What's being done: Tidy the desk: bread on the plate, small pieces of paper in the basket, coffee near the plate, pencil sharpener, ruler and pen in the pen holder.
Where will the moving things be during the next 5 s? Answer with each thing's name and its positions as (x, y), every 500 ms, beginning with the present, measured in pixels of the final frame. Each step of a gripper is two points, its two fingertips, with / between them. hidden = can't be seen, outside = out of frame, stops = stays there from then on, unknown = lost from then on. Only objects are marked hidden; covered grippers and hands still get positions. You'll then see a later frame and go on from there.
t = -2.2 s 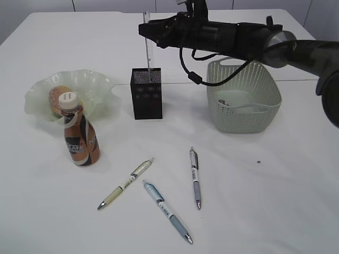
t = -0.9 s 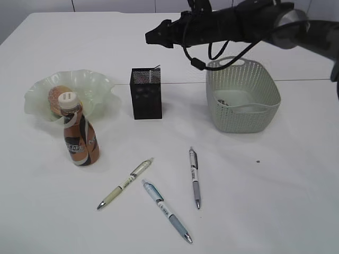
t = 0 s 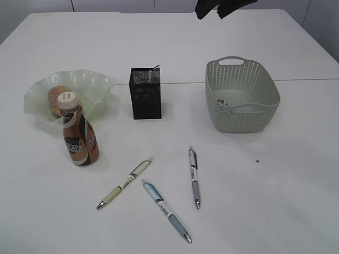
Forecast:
robot's right gripper: (200, 15)/(218, 15) (210, 7)/(230, 7) (199, 107)/(218, 101) (193, 153)/(213, 150) (175, 150)/(193, 148) (180, 156)/(198, 155) (183, 156)/(200, 155) (183, 160)/(201, 159) (184, 160)/(200, 159) (187, 160)/(197, 159) (188, 160)/(193, 160)

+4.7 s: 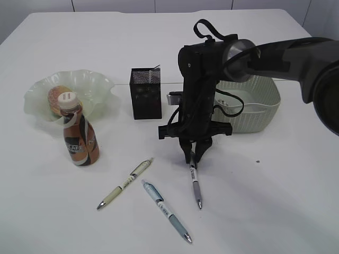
grey pen: (195, 178) (194, 173) (182, 153) (172, 141) (167, 145) stops
robot's right gripper: (188, 160)/(195, 159) (188, 159)/(193, 158) (177, 126)/(180, 126) (173, 114)/(176, 114) (167, 119)/(182, 117) (164, 121)/(180, 120) (153, 119)/(169, 119) (156, 120)/(171, 120) (155, 120)/(169, 120) (157, 107)/(172, 108) (146, 97)/(166, 99)

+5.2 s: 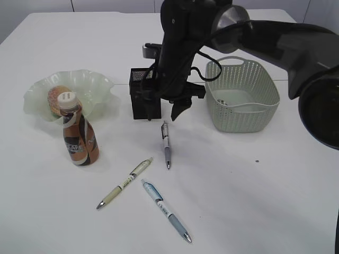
grey pen: (167, 145) (167, 145) (167, 145) (167, 145) (167, 145) (167, 145) (168, 144) (168, 144) (179, 146) (195, 149) (210, 147)
robot's right gripper: (151, 118)/(171, 119) (160, 128)/(179, 127) (160, 138)/(176, 137) (162, 140)/(179, 138) (162, 146)/(178, 144) (162, 151)/(178, 149) (166, 151)/(174, 150) (167, 151)/(171, 150) (159, 134)/(162, 134) (185, 152)/(188, 151) (211, 158)/(215, 157)

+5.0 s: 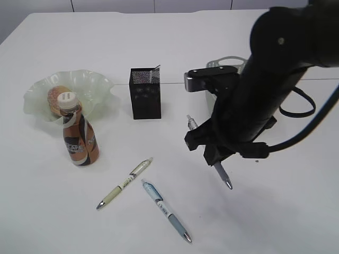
grey pen: (210, 152) (214, 92) (198, 52) (166, 26) (151, 30) (146, 38) (144, 55) (140, 80) (139, 87) stops
robot's right gripper: (209, 159)/(213, 158) (212, 101)/(215, 100) (192, 55)/(195, 54) (161, 32)/(164, 32) (147, 37)/(149, 37) (143, 50)/(146, 50) (141, 51)/(145, 50) (140, 50)/(148, 49) (149, 33)/(158, 34) (169, 65)/(180, 65) (150, 113)/(163, 108)

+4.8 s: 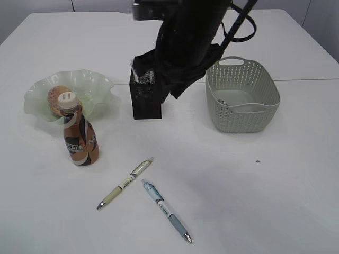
blue pen: (167, 211) (167, 211) (167, 211) (167, 211) (167, 211) (169, 212) (173, 154) (174, 75) (165, 32) (154, 26) (150, 38)
robot's right gripper: (160, 97)/(172, 94) (159, 166)/(171, 159) (156, 199)/(172, 188) (152, 206)/(168, 195) (151, 207)/(167, 197) (157, 205)/(162, 201) (148, 150)/(153, 147) (172, 69)/(176, 68) (155, 0)/outside (149, 18)/(153, 17) (147, 33)/(150, 32)

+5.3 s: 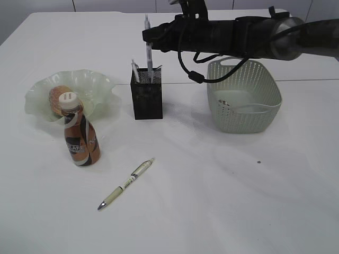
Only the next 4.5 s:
blue pen: (149, 51) (153, 86) hidden hidden hidden hidden hidden hidden hidden hidden
robot's right gripper: (144, 36)/(150, 34) (143, 30)/(153, 28) (145, 36)/(156, 34) (145, 88)/(161, 85) (129, 115)/(148, 119) (120, 142)/(133, 151) (123, 156)/(134, 166) (128, 167)/(139, 175) (133, 166)/(144, 175) (133, 170)/(144, 178)

